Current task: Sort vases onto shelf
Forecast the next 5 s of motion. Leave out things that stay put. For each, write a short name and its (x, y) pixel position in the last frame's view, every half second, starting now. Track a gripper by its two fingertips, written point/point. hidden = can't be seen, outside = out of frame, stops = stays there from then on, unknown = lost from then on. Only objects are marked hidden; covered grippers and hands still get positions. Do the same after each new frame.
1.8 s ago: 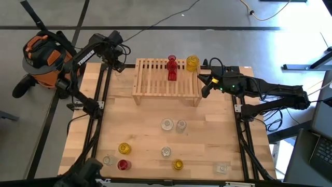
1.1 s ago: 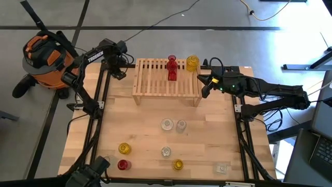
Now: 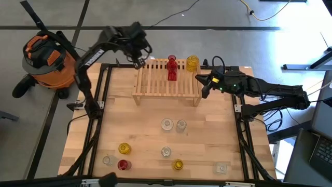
clear glass vase: (149, 60) (151, 62) (150, 68) (150, 76) (148, 76) (146, 75) (146, 74) hidden hidden hidden (143, 59)
robot's left gripper: (140, 56)/(140, 56) (143, 58)/(143, 59) (142, 65)/(142, 65) (144, 75)/(144, 75) (145, 77)/(145, 78) (143, 76)/(143, 77) (143, 76)/(143, 77) (145, 78)/(145, 79) (144, 78)/(144, 79) (129, 64)/(130, 66) (116, 57)/(117, 59)
robot's right gripper: (196, 76)/(196, 76) (185, 78)/(185, 78) (158, 76)/(158, 71) (146, 83)/(146, 70) (145, 80)/(145, 76) (144, 79)/(144, 79) (144, 81)/(144, 80) (140, 89)/(141, 80) (138, 87)/(138, 81) (135, 77)/(137, 72) (135, 58)/(140, 54)

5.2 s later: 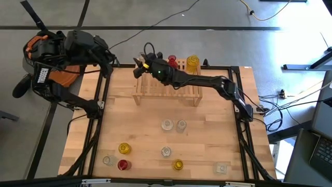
robot's left gripper: (116, 56)/(117, 57) (115, 55)/(116, 57) (116, 55)/(116, 57) (116, 56)/(117, 57) (116, 56)/(117, 57) (116, 56)/(117, 57) (116, 57)/(117, 58) (117, 58)/(118, 59) (136, 85)/(136, 85) (146, 87)/(146, 87) (146, 80)/(146, 80)
robot's right gripper: (136, 58)/(140, 55) (137, 61)/(142, 59) (137, 64)/(142, 61) (136, 59)/(141, 56) (138, 59)/(143, 56) (136, 66)/(141, 63) (135, 66)/(142, 62) (137, 56)/(147, 52) (150, 47)/(158, 43) (162, 50)/(167, 46) (162, 52)/(167, 47)

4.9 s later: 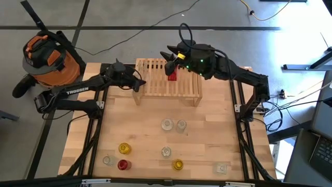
wide yellow glass vase: (125, 149) (125, 149) (125, 149) (125, 149) (125, 149) (125, 149) (125, 149) (125, 149) (125, 149) (126, 150) (130, 142)
robot's left gripper: (146, 82)/(146, 82) (144, 74)/(144, 74) (141, 69)/(141, 69) (145, 73)/(145, 73) (145, 70)/(145, 70) (145, 71)/(145, 71) (130, 96)/(130, 96) (120, 132)/(120, 132) (122, 144)/(122, 145) (124, 144)/(124, 148) (127, 141)/(127, 142)
robot's right gripper: (162, 51)/(167, 47) (162, 52)/(167, 48) (163, 53)/(167, 49) (163, 53)/(168, 49) (165, 55)/(170, 50) (166, 56)/(170, 51) (169, 70)/(172, 65) (172, 74)/(174, 68) (173, 76)/(176, 70) (175, 82)/(177, 76) (180, 82)/(182, 76)

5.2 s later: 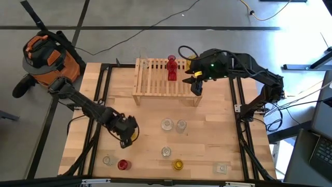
wide yellow glass vase: (132, 135) (145, 115) (170, 89) (171, 86) (167, 86) (162, 87) (161, 87) (166, 88) (172, 87) (175, 86) (178, 86)
robot's left gripper: (130, 135)/(130, 135) (147, 120)/(147, 120) (169, 88)/(169, 88) (169, 82)/(169, 82) (168, 80)/(169, 80) (161, 77)/(162, 78) (154, 87)/(154, 87) (157, 91)/(157, 91) (169, 91)/(169, 91) (169, 91)/(169, 91) (174, 88)/(174, 88)
robot's right gripper: (183, 80)/(185, 74) (190, 80)/(192, 74) (203, 79)/(206, 74) (204, 84)/(206, 78) (200, 96)/(201, 91) (197, 94)/(199, 90) stops

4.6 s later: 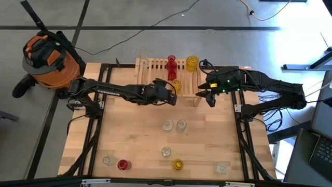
wide yellow glass vase: (176, 86) (179, 86) (182, 85) (184, 84) (190, 84) (190, 84) (190, 82) (191, 77) stops
robot's left gripper: (172, 90)/(172, 90) (172, 87)/(172, 87) (179, 86)/(179, 86) (178, 84)/(178, 84) (178, 89)/(178, 89) (149, 87)/(149, 87) (139, 81)/(139, 81) (139, 80)/(139, 80) (139, 81)/(139, 81) (137, 85)/(137, 85) (136, 86)/(136, 86)
robot's right gripper: (196, 93)/(198, 89) (196, 94)/(198, 89) (196, 94)/(198, 89) (196, 94)/(198, 90) (196, 93)/(198, 89) (187, 96)/(188, 95) (188, 89)/(188, 89) (190, 82)/(190, 82) (189, 82)/(189, 82) (189, 130)/(189, 130) (190, 169)/(190, 168)

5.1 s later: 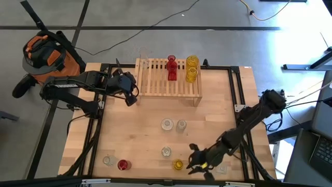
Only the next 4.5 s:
small yellow glass vase: (178, 165) (178, 165) (177, 164) (175, 164) (181, 149) (185, 103) (190, 89) (191, 89) (190, 86) (191, 82)
robot's left gripper: (136, 86)/(136, 86) (136, 88)/(136, 88) (133, 88)/(133, 88) (133, 87)/(133, 87) (134, 86)/(134, 86) (134, 82)/(134, 82) (132, 79)/(132, 79) stops
robot's right gripper: (188, 172)/(187, 170) (183, 170)/(180, 156) (178, 169)/(174, 156) (173, 169)/(171, 161) (179, 162)/(178, 154) (177, 101)/(181, 95) (188, 85)/(194, 82) (188, 85)/(195, 83) (185, 84)/(197, 81) (186, 82)/(197, 78)

